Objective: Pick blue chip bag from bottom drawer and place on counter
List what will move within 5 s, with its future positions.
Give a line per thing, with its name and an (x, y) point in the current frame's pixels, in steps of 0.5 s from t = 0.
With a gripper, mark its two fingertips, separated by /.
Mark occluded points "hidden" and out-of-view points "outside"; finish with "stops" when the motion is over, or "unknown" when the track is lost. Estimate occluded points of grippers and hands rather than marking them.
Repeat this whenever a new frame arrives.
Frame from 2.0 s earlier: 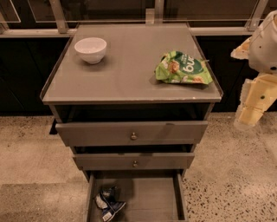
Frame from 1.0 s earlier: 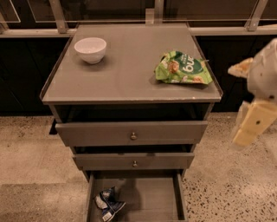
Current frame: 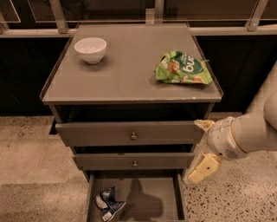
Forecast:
robot gripper: (195, 122)/(187, 181) (190, 129)/(181, 186) (176, 147)/(163, 202) (164, 158)/(151, 208) (164, 162)/(149, 211) (157, 164)/(141, 211) (151, 165)/(135, 209) (151, 166)/(134, 209) (143, 170)/(125, 210) (135, 174)/(117, 212) (133, 176)/(114, 214)

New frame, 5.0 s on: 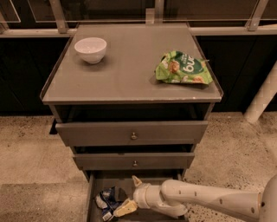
robot gripper: (133, 176)/(114, 214) (126, 182)/(106, 218) (124, 185)/(104, 219) (122, 188)/(103, 220) (121, 189)/(100, 220) (120, 190)/(99, 219) (121, 192)/(99, 219) (120, 195)/(100, 218) (115, 199)/(103, 214) (112, 202)/(104, 212) (109, 206)/(107, 209)

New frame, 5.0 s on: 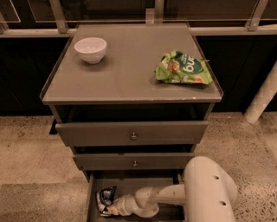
blue chip bag: (107, 202) (113, 198) (118, 193) (123, 187) (123, 183) (120, 182) (113, 183) (111, 183) (111, 179) (112, 174) (116, 165)
robot gripper: (109, 206)/(107, 209) (116, 201)/(114, 204) (123, 196)/(121, 199) (129, 189)/(127, 191) (129, 184)/(127, 186) (127, 184)/(125, 187) (121, 186)/(118, 189) (118, 187)/(115, 191) (117, 184)/(115, 188) (118, 180)/(116, 184) (124, 170)/(122, 175)

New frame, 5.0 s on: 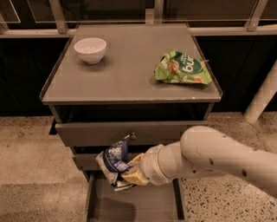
blue chip bag: (116, 165) (115, 150) (114, 141) (115, 130) (118, 110) (119, 97) (121, 84) (120, 73) (121, 69) (122, 74) (122, 79)
robot gripper: (124, 170)/(122, 175) (124, 155)/(122, 161) (125, 145)/(123, 151) (126, 134)/(124, 140) (129, 112)/(126, 118) (130, 98)/(128, 104) (132, 85)/(129, 91) (130, 73)/(128, 80) (130, 67)/(128, 74) (132, 60)/(128, 81) (133, 54)/(129, 89)

